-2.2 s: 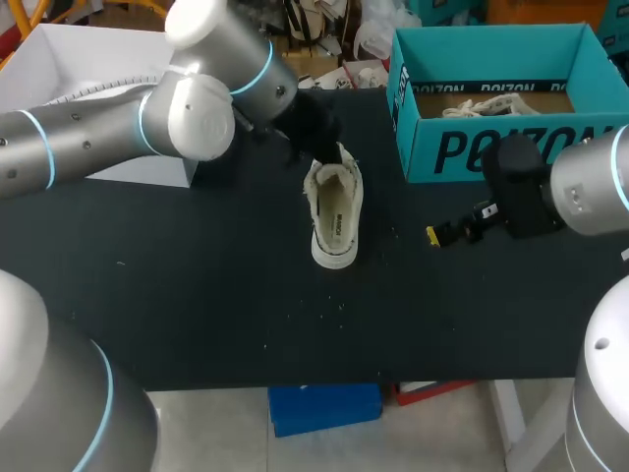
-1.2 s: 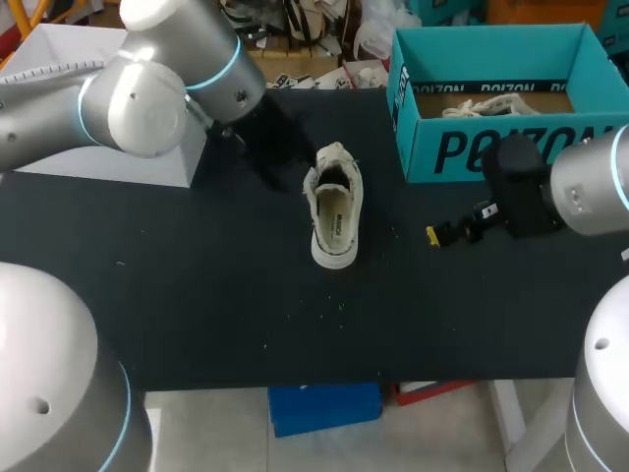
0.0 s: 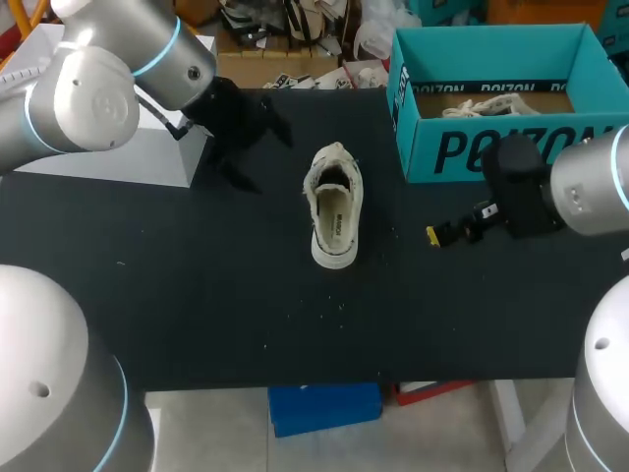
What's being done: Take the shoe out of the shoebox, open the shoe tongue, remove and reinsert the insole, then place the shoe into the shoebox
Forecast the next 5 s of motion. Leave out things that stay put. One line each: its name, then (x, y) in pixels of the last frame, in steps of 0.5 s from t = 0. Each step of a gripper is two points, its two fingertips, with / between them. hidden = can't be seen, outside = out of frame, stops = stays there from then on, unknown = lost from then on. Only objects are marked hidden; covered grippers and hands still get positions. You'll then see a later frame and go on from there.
robot's left gripper: (292, 148)/(265, 189) (292, 148)/(265, 189) (292, 148)/(265, 189) (292, 148)/(265, 189) (284, 149)/(263, 191) (241, 153)/(228, 194) stops
robot's right gripper: (431, 234)/(471, 215) (431, 234)/(471, 215) (431, 234)/(471, 215) (431, 234)/(471, 215) (431, 234)/(471, 215) (431, 234)/(471, 215) (415, 230)/(446, 193) (401, 220)/(416, 171) (363, 196)/(386, 159) (353, 198)/(379, 165) (350, 191)/(387, 170)

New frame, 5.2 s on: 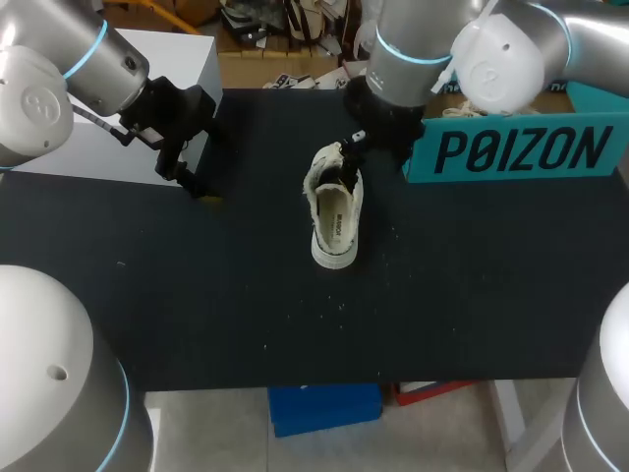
black and white canvas sneaker: (334, 206) (334, 206) (334, 206) (332, 206) (325, 205) (358, 176) (395, 144) (416, 124) (465, 79) (487, 50) (499, 36)
robot's right gripper: (348, 190)/(388, 172) (348, 188)/(369, 182) (344, 194)/(359, 191) (342, 208)/(352, 206) (339, 202)/(339, 202) (360, 182)/(361, 181) (409, 127)/(409, 126) (417, 119)/(417, 119) (465, 59)/(465, 59) (491, 30)/(491, 29) (505, 14)/(505, 14)

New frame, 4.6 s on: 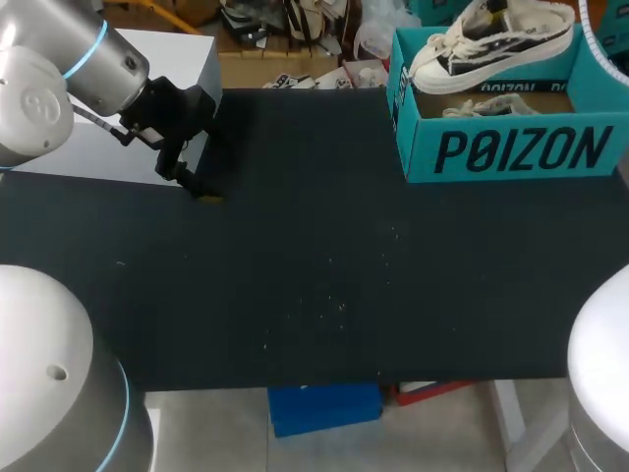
black and white canvas sneaker: (491, 45) (501, 33) (497, 52) (493, 70) (486, 81) (482, 88) stops
robot's right gripper: (494, 25)/(494, 25) (506, 14)/(505, 14) (506, 33)/(506, 32) (498, 54)/(498, 54) (491, 66)/(491, 66) (487, 75)/(485, 72) (493, 70)/(487, 52) (497, 51)/(496, 51) (482, 28)/(482, 27) (483, 62)/(481, 57) (490, 83)/(484, 63)

